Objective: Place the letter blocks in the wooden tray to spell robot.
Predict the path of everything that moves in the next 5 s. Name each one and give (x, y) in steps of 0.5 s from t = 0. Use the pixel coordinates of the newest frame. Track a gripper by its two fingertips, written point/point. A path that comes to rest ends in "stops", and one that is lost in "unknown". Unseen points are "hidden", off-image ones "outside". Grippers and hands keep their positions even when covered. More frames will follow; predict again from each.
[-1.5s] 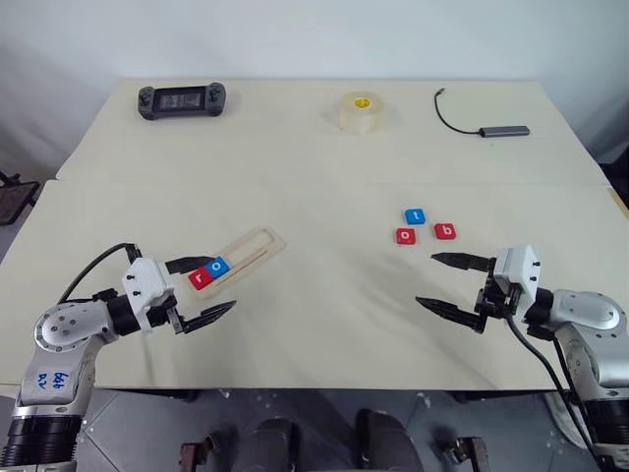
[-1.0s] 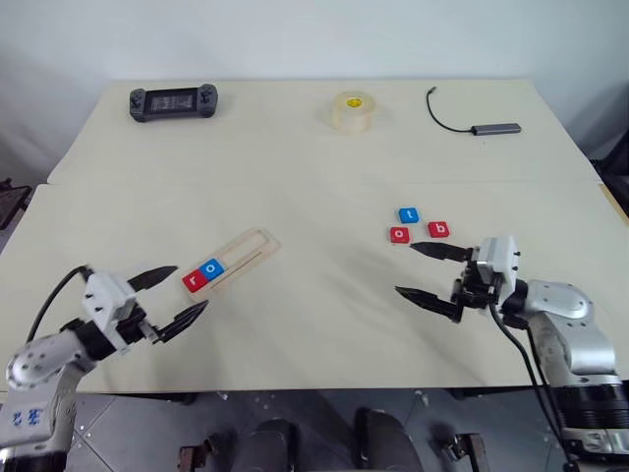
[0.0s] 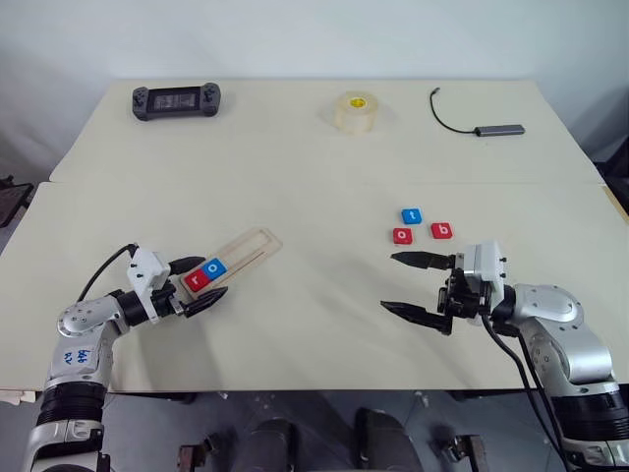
wooden tray: (232, 264) (241, 263) (250, 263) (355, 288) (358, 288) (361, 288) (355, 287) stops
red letter r block: (197, 280) (206, 278) (215, 275) (316, 282) (319, 282) (322, 282) (316, 282) stops
blue letter o block: (213, 268) (224, 266) (235, 265) (339, 283) (342, 283) (344, 283) (338, 283) stops
red letter b block: (441, 230) (445, 232) (449, 233) (451, 233) (450, 233) (453, 234) (445, 231) (445, 231) (445, 231) (444, 228) (449, 243)
left gripper: (206, 259)/(229, 287) (211, 260)/(231, 289) (216, 262)/(233, 291) (325, 266)/(325, 305) (319, 265)/(320, 306) (260, 264)/(266, 306) (259, 256)/(273, 298) (266, 257)/(283, 299) (267, 258)/(284, 299) (271, 255)/(286, 296) (275, 256)/(290, 299)
right gripper: (390, 256)/(379, 302) (394, 255)/(382, 301) (398, 255)/(384, 300) (466, 282)/(443, 324) (493, 297)/(465, 334) (537, 300)/(495, 329) (492, 213)/(453, 230) (454, 216)/(423, 225) (457, 221)/(427, 230) (455, 225)/(434, 231) (461, 238)/(442, 251)

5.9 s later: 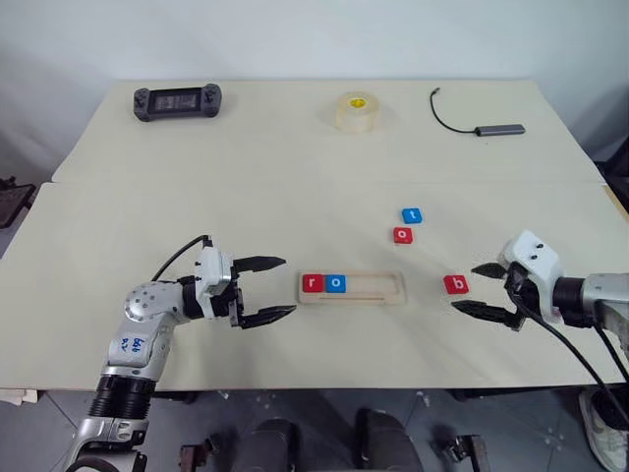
red letter b block: (456, 284) (454, 283) (404, 282) (367, 284) (365, 285) (362, 284) (355, 284) stops
right gripper: (470, 270)/(450, 304) (454, 271)/(448, 296) (401, 273)/(402, 293) (364, 269)/(366, 294) (385, 262)/(383, 287) (380, 276)/(379, 284) (366, 281)/(366, 285) (364, 274)/(365, 281) (403, 254)/(393, 268) (452, 232)/(427, 252) (458, 212)/(425, 233)

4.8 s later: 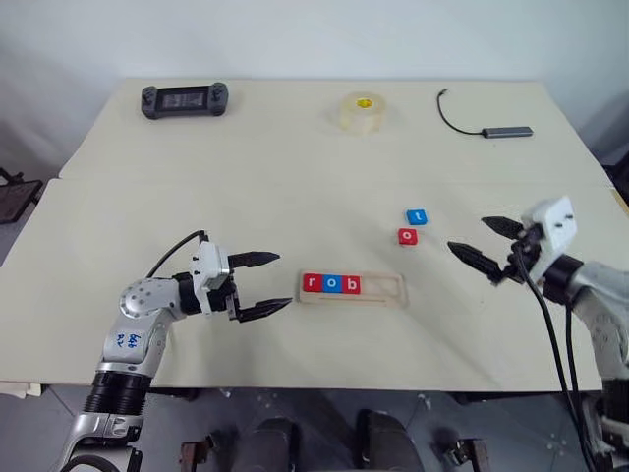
red letter o block: (408, 236) (408, 236) (405, 236) (406, 235) (427, 249) (445, 275) (448, 287) (447, 285) (427, 282) (388, 284) (374, 287)
left gripper: (280, 256)/(293, 299) (285, 258)/(298, 301) (285, 259)/(299, 302) (284, 260)/(298, 303) (289, 257)/(302, 301) stops
right gripper: (481, 218)/(447, 243) (441, 210)/(408, 228) (432, 218)/(400, 232) (418, 231)/(390, 240) (438, 248)/(420, 254) (464, 265)/(439, 281) (462, 267)/(443, 296) (443, 266)/(441, 298) (425, 271)/(424, 293) (385, 273)/(385, 294) (375, 270)/(375, 300)

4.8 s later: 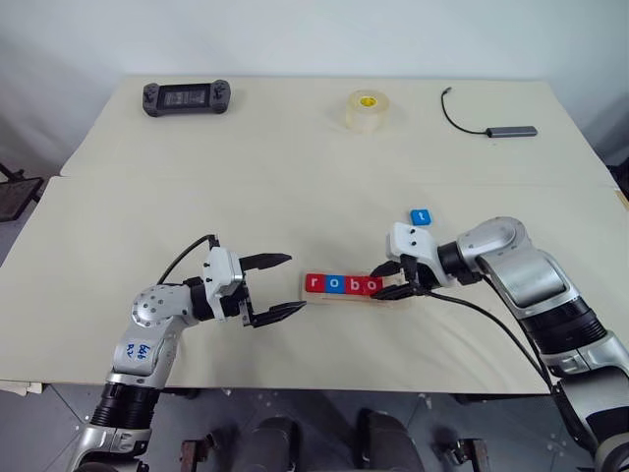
wooden tray: (356, 288) (357, 288) (355, 288) (350, 287) (352, 287) (347, 286) stops
red letter r block: (316, 283) (317, 283) (314, 282) (311, 281) (312, 281) (307, 280) stops
blue letter o block: (335, 284) (337, 284) (334, 284) (330, 282) (331, 282) (327, 281) stops
red letter b block: (354, 285) (357, 285) (354, 285) (349, 283) (351, 284) (346, 282) stops
red letter o block: (372, 286) (376, 287) (374, 286) (369, 284) (369, 285) (364, 283) stops
blue letter t block: (421, 216) (424, 217) (420, 216) (423, 217) (424, 218) (417, 217) (416, 216) (419, 215) (442, 255) (447, 288) (444, 287)
left gripper: (292, 257)/(307, 302) (292, 257)/(307, 302) (295, 253)/(308, 299) (293, 254)/(307, 299) (292, 254)/(306, 298) (289, 251)/(303, 294) (291, 250)/(305, 293) (294, 249)/(309, 292) (289, 232)/(305, 276) (276, 244)/(292, 287) (272, 261)/(281, 307)
right gripper: (370, 274)/(371, 296) (382, 265)/(381, 306) (394, 283)/(394, 287) (378, 281)/(378, 285) (435, 277)/(425, 291) (492, 262)/(456, 286) (450, 214)/(418, 228) (434, 213)/(413, 222) (452, 256)/(432, 264) (459, 289)/(420, 294) (458, 268)/(449, 310)

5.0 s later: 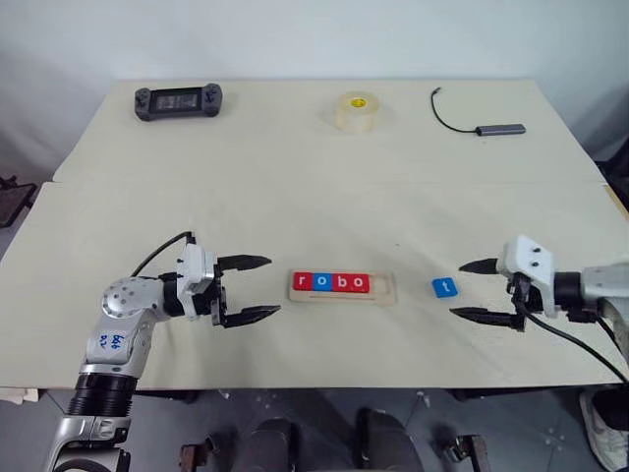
blue letter t block: (444, 287) (447, 290) (421, 283) (374, 276) (382, 279) (381, 284) stops
left gripper: (272, 261)/(281, 307) (279, 265)/(287, 313) (277, 265)/(286, 312) (273, 265)/(285, 311) (274, 263)/(287, 310) (275, 262)/(288, 309) (277, 261)/(290, 308) (278, 261)/(291, 307) (263, 259)/(278, 304) (249, 258)/(266, 300) (242, 258)/(259, 298)
right gripper: (458, 268)/(449, 310) (429, 280)/(430, 304) (404, 276)/(405, 295) (356, 269)/(359, 288) (365, 269)/(366, 290) (365, 270)/(364, 295) (365, 274)/(365, 288) (366, 278)/(366, 282) (401, 270)/(395, 290) (436, 262)/(425, 299) (451, 257)/(437, 298)

